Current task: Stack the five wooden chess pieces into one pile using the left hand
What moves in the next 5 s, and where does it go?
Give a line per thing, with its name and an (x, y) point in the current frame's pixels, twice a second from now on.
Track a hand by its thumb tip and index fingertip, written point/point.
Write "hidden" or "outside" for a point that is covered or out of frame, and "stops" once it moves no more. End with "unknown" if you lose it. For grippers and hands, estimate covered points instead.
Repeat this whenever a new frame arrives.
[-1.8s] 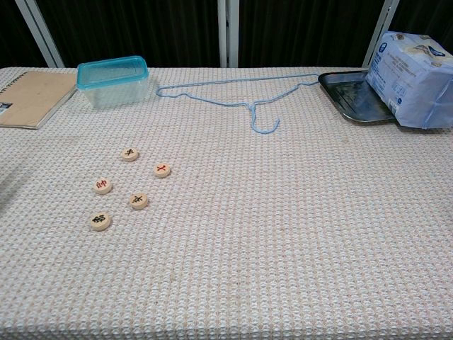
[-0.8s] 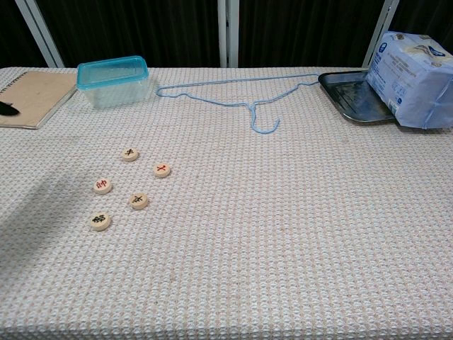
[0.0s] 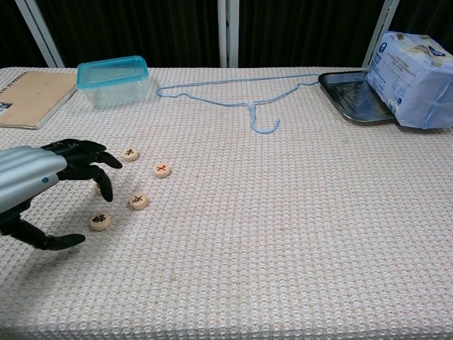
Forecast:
wooden chess piece with bold black character: (100, 221) (100, 221) (99, 223) (97, 224) (93, 207) (100, 186) (104, 183) stops
left robot hand: (84, 238)/(110, 200) (89, 234)/(111, 206) (92, 234)/(110, 213) (94, 234)/(107, 216) (90, 217)/(102, 200) (97, 195)/(109, 179) (101, 191)/(112, 176) (101, 192)/(111, 177) (99, 191)/(113, 174) (101, 164)/(117, 143) (128, 146)/(141, 128)

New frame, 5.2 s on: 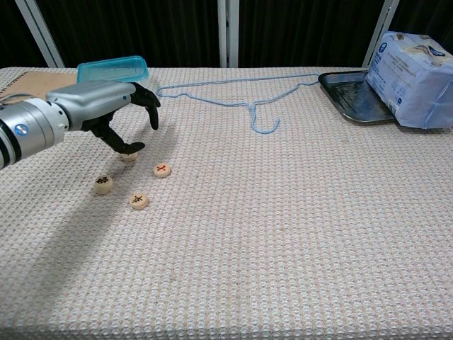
wooden chess piece with black character: (130, 154) (130, 154) (129, 154) (128, 154) (127, 156) (132, 145) (110, 159) (103, 170) (101, 176) stops
left robot hand: (144, 145)/(156, 129) (147, 157)/(157, 141) (134, 158)/(145, 143) (126, 161)/(135, 148) (127, 163)/(133, 150) (131, 152)/(138, 140) (109, 168)/(119, 154) (101, 179)/(111, 164) (100, 185)/(109, 170) stops

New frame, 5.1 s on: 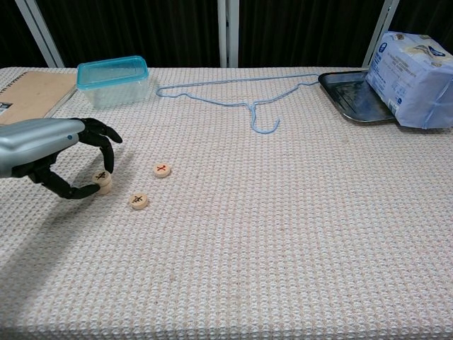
left robot hand: (99, 186)/(110, 172) (100, 187)/(118, 166) (105, 190)/(131, 164) (103, 190)/(127, 176) (100, 195)/(122, 184) (98, 197)/(118, 187) (96, 199)/(116, 189) (95, 198)/(114, 189) (103, 194)/(125, 180) (118, 199)/(140, 180) (132, 209)/(149, 189)

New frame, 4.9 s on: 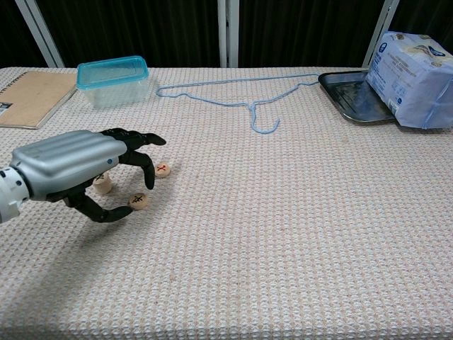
wooden chess piece with black character: (138, 201) (138, 201) (138, 201) (136, 203) (132, 186) (108, 177) (102, 177) (99, 175) stops
left robot hand: (132, 209)/(150, 188) (131, 210)/(147, 191) (132, 210)/(146, 194) (134, 211)/(144, 197) (130, 193)/(140, 178) (107, 185)/(117, 170) (101, 185)/(111, 171) (97, 183)/(107, 168) (99, 182)/(109, 168) (97, 181)/(108, 167) (100, 177)/(117, 157)

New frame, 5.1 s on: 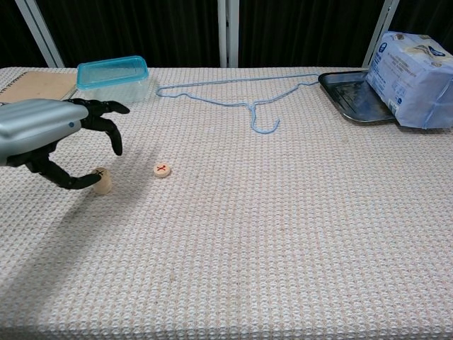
wooden chess piece with red character: (162, 170) (162, 170) (162, 170) (162, 170) (161, 171) (157, 173) (150, 157) (119, 149) (89, 163) (86, 168) (92, 168)
left robot hand: (101, 176)/(119, 154) (146, 169)/(162, 147) (157, 175)/(172, 155) (157, 179)/(170, 161) (158, 182)/(167, 166) (156, 180)/(162, 166) (149, 165)/(156, 150) (118, 158)/(126, 142) (87, 171)/(96, 155) (84, 177)/(92, 161) (90, 176)/(98, 161)

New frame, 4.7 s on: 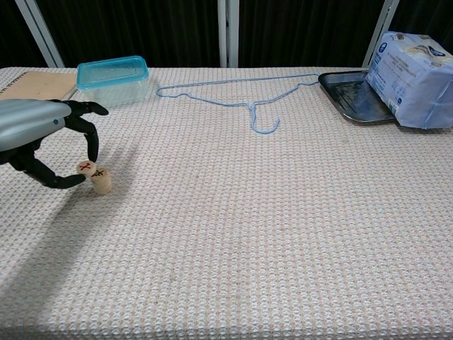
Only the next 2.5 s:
wooden chess piece with red character: (86, 169) (96, 168) stops
left robot hand: (85, 177)/(93, 161) (94, 176)/(102, 160) (93, 177)/(101, 161) (93, 179)/(102, 163) (90, 176)/(109, 149) outside

